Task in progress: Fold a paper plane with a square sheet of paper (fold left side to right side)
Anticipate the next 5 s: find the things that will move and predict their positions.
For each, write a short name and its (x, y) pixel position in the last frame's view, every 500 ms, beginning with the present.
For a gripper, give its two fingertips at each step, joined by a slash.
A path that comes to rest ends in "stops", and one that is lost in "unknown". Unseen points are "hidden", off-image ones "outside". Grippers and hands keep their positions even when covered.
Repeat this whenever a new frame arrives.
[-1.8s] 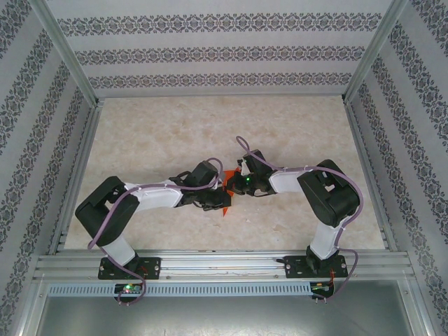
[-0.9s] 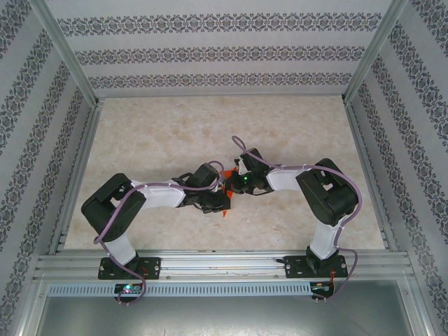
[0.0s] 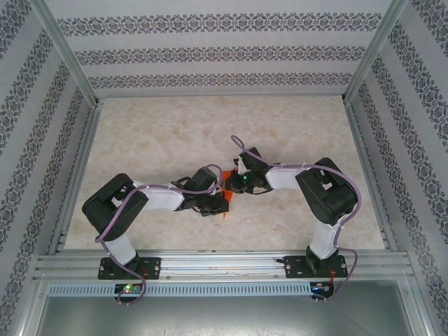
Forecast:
robot's left gripper: (228, 211)/(229, 211) (227, 212)/(227, 212) (227, 211)/(228, 211) (228, 213)/(228, 213) (226, 214)/(226, 214) (227, 215)/(227, 215) (223, 223)/(223, 223) (225, 205)/(225, 205) (226, 203)/(227, 203) (225, 204)/(225, 204) (223, 205)/(223, 205)

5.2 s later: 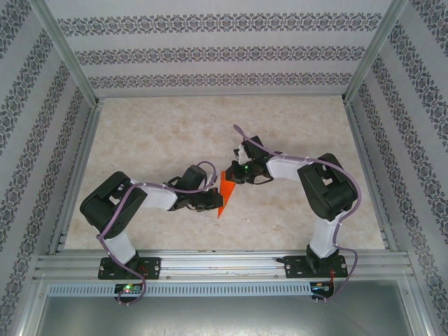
robot's left gripper: (223, 205)/(223, 205) (223, 205)/(223, 205) (228, 196)/(229, 196) (234, 196)/(234, 196) (232, 199)/(232, 199) (230, 200)/(230, 200) (224, 204)/(224, 204) (229, 203)/(229, 203) (229, 206)/(230, 206) (226, 208)/(226, 209) (222, 213)/(222, 213)

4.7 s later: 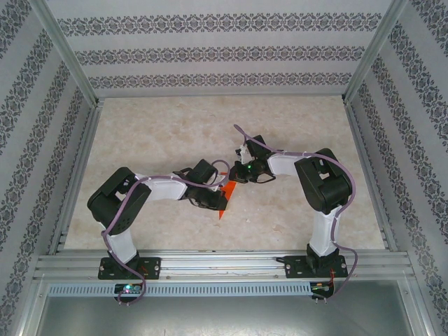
robot's left gripper: (226, 209)/(226, 209) (218, 218)/(218, 218) (219, 213)/(219, 213) (223, 206)/(223, 206) stops
robot's right gripper: (230, 180)/(231, 180) (230, 180)/(231, 180) (230, 180)/(231, 180) (230, 180)/(230, 180) (236, 179)/(236, 179) (233, 192)/(233, 192) (227, 195)/(227, 195) (229, 189)/(229, 189) (233, 181)/(233, 181) (238, 173)/(238, 173) (254, 157)/(256, 159)

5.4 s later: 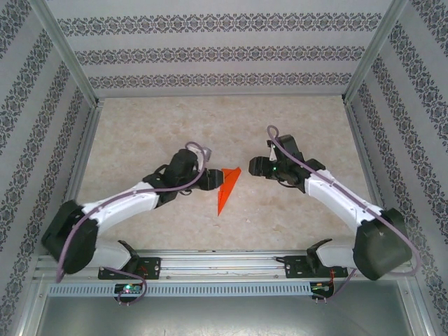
orange folded paper: (227, 186) (227, 186) (227, 186) (227, 186) (226, 186) (227, 179) (225, 172) (214, 183) stops
robot's left gripper: (213, 176)/(223, 177) (173, 170)/(192, 171) (158, 177)/(180, 175) (157, 178)/(180, 178) (157, 179)/(180, 178) (154, 178)/(178, 178) (152, 177)/(175, 174) (156, 179)/(178, 175) (158, 182)/(179, 178) (159, 183)/(180, 179) (154, 180)/(176, 176)
robot's right gripper: (253, 167)/(267, 169) (237, 183)/(259, 181) (219, 187)/(241, 185) (222, 183)/(237, 184) (227, 186)/(234, 186) (232, 174)/(232, 174) (232, 171)/(232, 171) (220, 181)/(220, 181) (220, 184)/(221, 184) (221, 182)/(225, 183) (229, 176)/(240, 177)

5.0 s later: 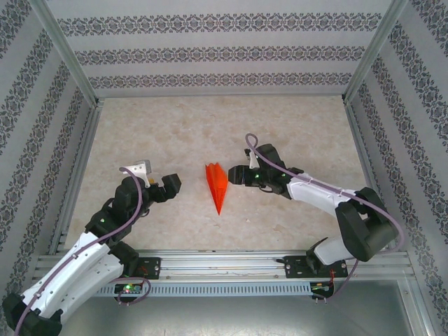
orange folded paper: (216, 185) (216, 185) (216, 185) (216, 185) (216, 185) (215, 185) (214, 185) (224, 159) (225, 150) (225, 154) (226, 155)
robot's right gripper: (229, 176)/(240, 177) (214, 191)/(227, 190) (211, 191)/(225, 190) (214, 193)/(223, 192) (214, 194)/(220, 194) (215, 195)/(219, 195) (218, 196)/(220, 196) (224, 170)/(226, 170) (228, 157)/(228, 157) (224, 160)/(227, 160) (226, 162)/(230, 162)

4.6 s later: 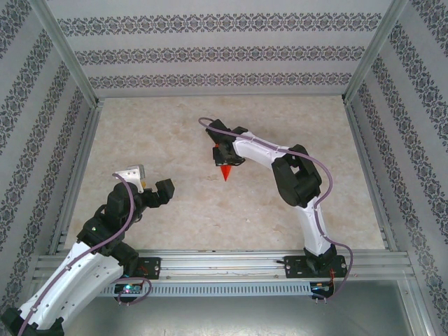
robot's left gripper: (146, 183)/(170, 181) (146, 183)/(170, 181) (145, 183)/(169, 181) (144, 183)/(169, 181) (145, 183)/(169, 180) (145, 180)/(169, 177) (147, 173)/(170, 168) (144, 170)/(167, 164) (142, 168)/(165, 161) (138, 161)/(163, 156) (136, 158)/(162, 154)
robot's right gripper: (224, 162)/(227, 161) (226, 162)/(230, 162) (225, 163)/(230, 163) (225, 161)/(231, 160) (225, 159)/(234, 159) (232, 155)/(249, 153) (257, 160)/(282, 159) (281, 159)/(307, 163) (300, 164)/(325, 170) (300, 169)/(325, 173) (298, 158)/(322, 161)

